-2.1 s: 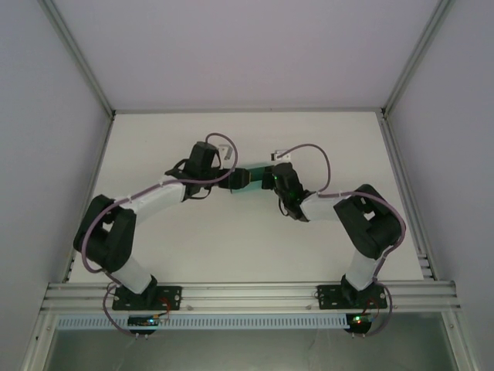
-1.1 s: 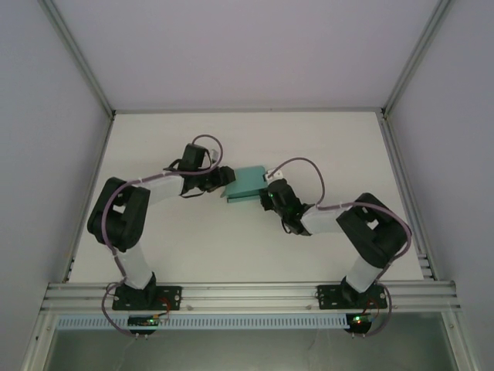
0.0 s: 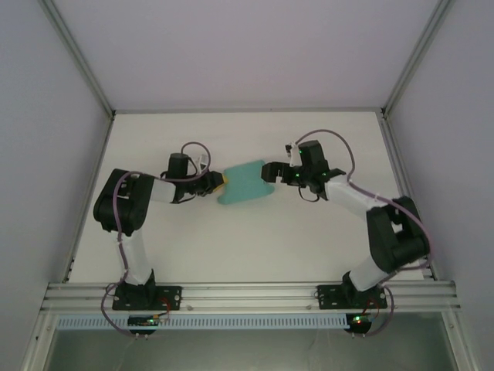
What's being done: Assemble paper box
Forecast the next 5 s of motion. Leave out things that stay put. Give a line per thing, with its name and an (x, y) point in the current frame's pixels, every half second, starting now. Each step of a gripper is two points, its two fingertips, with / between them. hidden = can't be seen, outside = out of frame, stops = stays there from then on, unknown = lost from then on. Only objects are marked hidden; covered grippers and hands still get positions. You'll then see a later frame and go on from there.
teal paper box: (245, 182) (243, 181) (247, 179) (283, 162) (282, 166) (280, 168) (277, 168) (257, 191) (251, 193) stops
robot's left gripper: (226, 180)/(227, 179) (223, 180)/(224, 179) (222, 176)/(230, 171) (252, 161)/(268, 186) (259, 164)/(270, 189) (264, 165)/(269, 176) (259, 170)/(262, 181) (237, 187)/(238, 197) stops
robot's right gripper: (262, 171)/(282, 173) (252, 172)/(266, 177) (253, 171)/(260, 175) (290, 157)/(297, 164) (293, 158)/(298, 167) (288, 161)/(296, 173) (302, 143)/(321, 159) (292, 155)/(316, 147) (276, 173)/(290, 164) (271, 173)/(272, 172) (270, 173)/(270, 173)

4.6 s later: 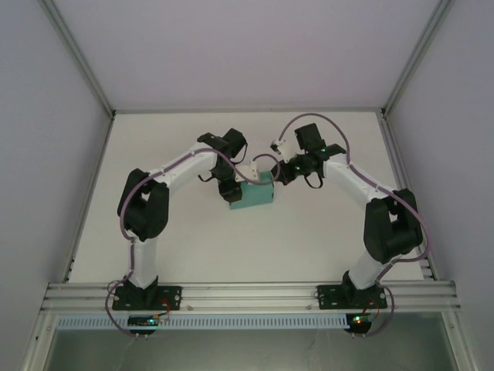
robot's left gripper: (235, 186)/(237, 197) (235, 186)/(237, 197) (235, 185)/(237, 196) (233, 174)/(241, 197) (208, 172)/(227, 185) (217, 178)/(231, 185) (222, 180)/(235, 188) (230, 185)/(232, 185) (234, 182)/(234, 182) stops
robot's right gripper: (271, 173)/(271, 172) (270, 173)/(270, 173) (269, 174)/(269, 174) (267, 175)/(267, 175) (271, 180)/(271, 180) (277, 182)/(278, 182) (279, 181)/(279, 181) (278, 183)/(278, 183) stops

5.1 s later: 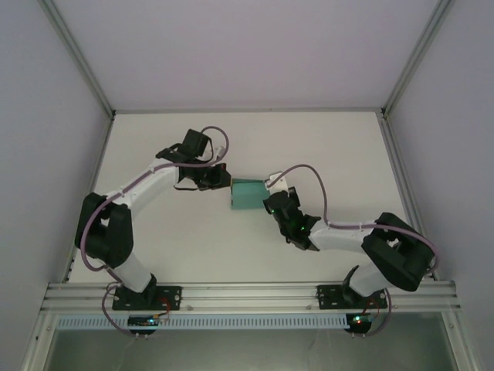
teal paper box: (252, 194) (251, 193) (249, 194) (248, 194) (250, 196) (259, 194) (260, 194) stops
robot's left gripper: (232, 183)/(232, 183) (230, 182)/(230, 182) (228, 182)/(228, 182) (226, 184)/(226, 184) (229, 194)/(229, 194) (237, 191)/(237, 191) (239, 191)/(239, 191) (218, 189)/(241, 196) (232, 193)/(243, 192) (242, 190)/(242, 190) (234, 175)/(250, 176)
robot's right gripper: (274, 184)/(274, 184) (271, 185)/(272, 185) (269, 184)/(269, 184) (267, 184)/(267, 184) (270, 186)/(270, 186) (272, 188)/(294, 179) (277, 177)/(292, 178) (277, 180)/(285, 182) (278, 181)/(285, 183) (286, 181)/(286, 181) (283, 174)/(290, 175)

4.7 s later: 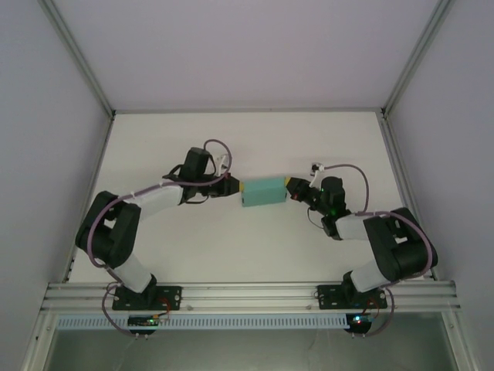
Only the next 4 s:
robot's left gripper: (243, 186)/(243, 186) (225, 163)/(247, 166) (161, 172)/(188, 168) (155, 180)/(183, 174) (153, 182)/(181, 176) (151, 179)/(179, 174) (128, 184)/(155, 178) (135, 183)/(162, 179) (136, 177)/(162, 174)
robot's right gripper: (286, 179)/(286, 179) (274, 163)/(295, 161) (256, 189)/(260, 162) (262, 191)/(263, 180) (266, 197)/(267, 176) (271, 215)/(277, 187) (325, 178)/(352, 177) stops

